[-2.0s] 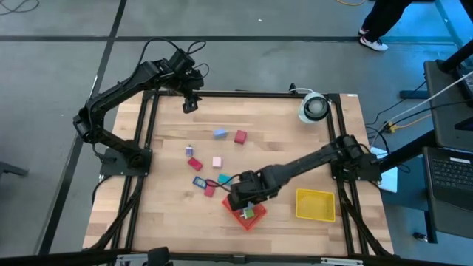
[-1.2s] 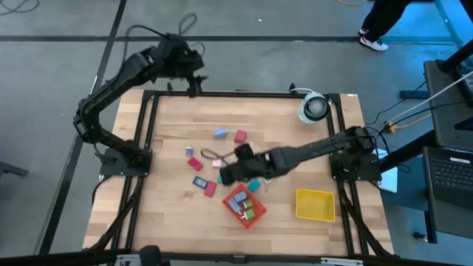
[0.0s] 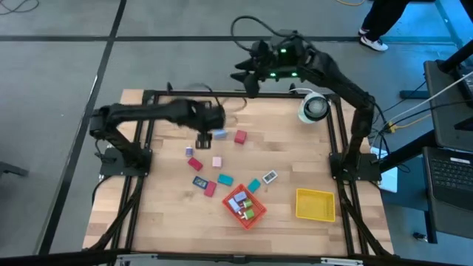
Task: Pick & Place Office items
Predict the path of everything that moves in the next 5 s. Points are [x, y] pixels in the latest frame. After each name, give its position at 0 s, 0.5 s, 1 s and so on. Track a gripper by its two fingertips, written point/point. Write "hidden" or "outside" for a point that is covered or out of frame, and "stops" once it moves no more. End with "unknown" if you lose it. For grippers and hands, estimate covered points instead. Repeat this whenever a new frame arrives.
light blue correction fluid bottle: [220, 134] [220, 134] [220, 134] [220, 134] [220, 134] [217, 132] [214, 129] [222, 147] [238, 179] [247, 199] [249, 209]
robot's left gripper: [211, 121]/[211, 133] [223, 120]/[224, 132] [221, 125]/[223, 136] [221, 127]/[223, 138] [220, 133]/[221, 142] [217, 135]/[218, 138] [213, 120]/[214, 124] [230, 142]/[229, 148] [242, 184]/[240, 189] [251, 200]/[248, 205] [252, 208]/[247, 215]
robot's right gripper: [232, 74]/[237, 66] [238, 74]/[242, 66] [232, 73]/[235, 63] [229, 78]/[232, 68] [229, 77]/[232, 67] [230, 74]/[233, 64] [233, 63]/[238, 54] [272, 50]/[281, 43] [281, 37]/[289, 32] stops

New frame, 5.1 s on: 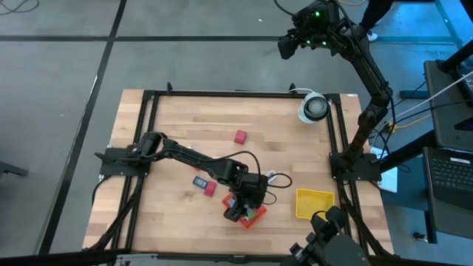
pale pink eraser: hidden hidden [217, 162] [217, 162] [216, 162] [215, 163] hidden hidden [211, 170] stops
robot's left gripper: [252, 208]/[247, 216] [260, 193]/[257, 201] [261, 145]/[260, 153] [241, 111]/[243, 119] [222, 146]/[220, 155] [219, 149]/[215, 159] [219, 155]/[212, 164] [204, 160]/[197, 169] [193, 152]/[192, 162] [204, 127]/[207, 137] [228, 120]/[229, 129]
robot's right gripper: [280, 38]/[288, 32] [280, 38]/[288, 32] [274, 34]/[282, 28] [273, 35]/[280, 30] [273, 36]/[280, 30] [272, 37]/[279, 31] [269, 40]/[276, 35] stops

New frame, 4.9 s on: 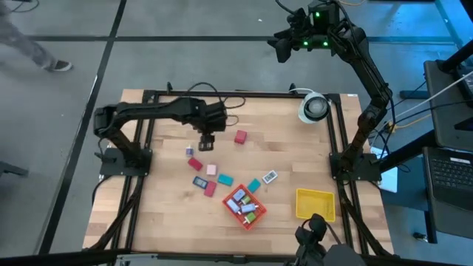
robot's left gripper: [215, 128]/[215, 137] [223, 78]/[229, 87] [229, 65]/[235, 74] [200, 58]/[208, 64] [179, 127]/[181, 135] [188, 140]/[182, 148] [193, 143]/[185, 148] [193, 148]/[185, 151] [189, 148]/[181, 152] [192, 158]/[184, 162] [190, 158]/[184, 161]
robot's right gripper: [268, 42]/[274, 36] [267, 42]/[273, 36] [267, 42]/[273, 36] [264, 46]/[270, 40] [263, 50]/[269, 44] [262, 50]/[267, 44] [262, 50]/[267, 44] [258, 50]/[263, 44] [254, 52]/[259, 45] stops

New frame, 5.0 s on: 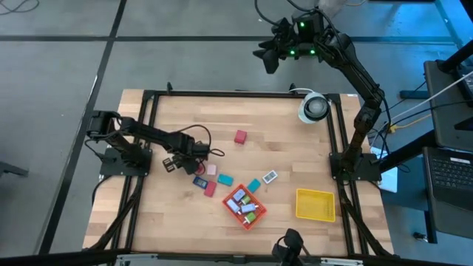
robot's left gripper: [190, 158]/[184, 161] [188, 154]/[184, 156] [190, 145]/[190, 146] [186, 123]/[188, 133] [172, 121]/[177, 132] [166, 122]/[173, 131] [156, 126]/[166, 132] [157, 132]/[165, 137] [158, 144]/[165, 150] [160, 138]/[167, 144] [161, 132]/[170, 137]

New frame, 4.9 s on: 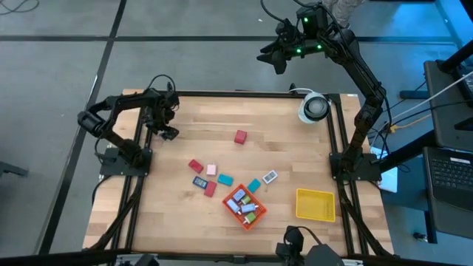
small purple bottle: [163, 134] [163, 135] [163, 135] [166, 132] [169, 130] [170, 129] [171, 131] [171, 131] hidden hidden [248, 197]
robot's left gripper: [158, 135]/[166, 140] [161, 134]/[169, 140] [160, 137]/[168, 142] [161, 133]/[169, 138] [167, 127]/[174, 133] [170, 127]/[178, 132] [170, 129]/[177, 134] [171, 131]/[175, 134] [192, 115]/[196, 118] [232, 122]/[233, 126] [250, 180]/[248, 186]

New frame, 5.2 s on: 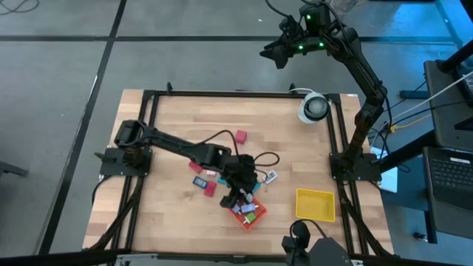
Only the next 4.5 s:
small purple bottle: [248, 197] [246, 205] [245, 214] stops
robot's left gripper: [252, 196]/[249, 202] [252, 210]/[248, 215] [254, 204]/[247, 214] [228, 114]/[230, 126] [176, 72]/[185, 82] [181, 75]/[188, 85] [192, 83]/[197, 93] [195, 79]/[199, 90] [200, 78]/[204, 88] [203, 78]/[207, 88]
robot's right gripper: [260, 54]/[264, 49] [260, 54]/[265, 50] [260, 55]/[265, 50] [258, 64]/[262, 58] [266, 101]/[270, 93] [244, 127]/[253, 124] [228, 146]/[242, 147] [235, 136]/[250, 137] [235, 136]/[248, 140] [240, 139]/[253, 142]

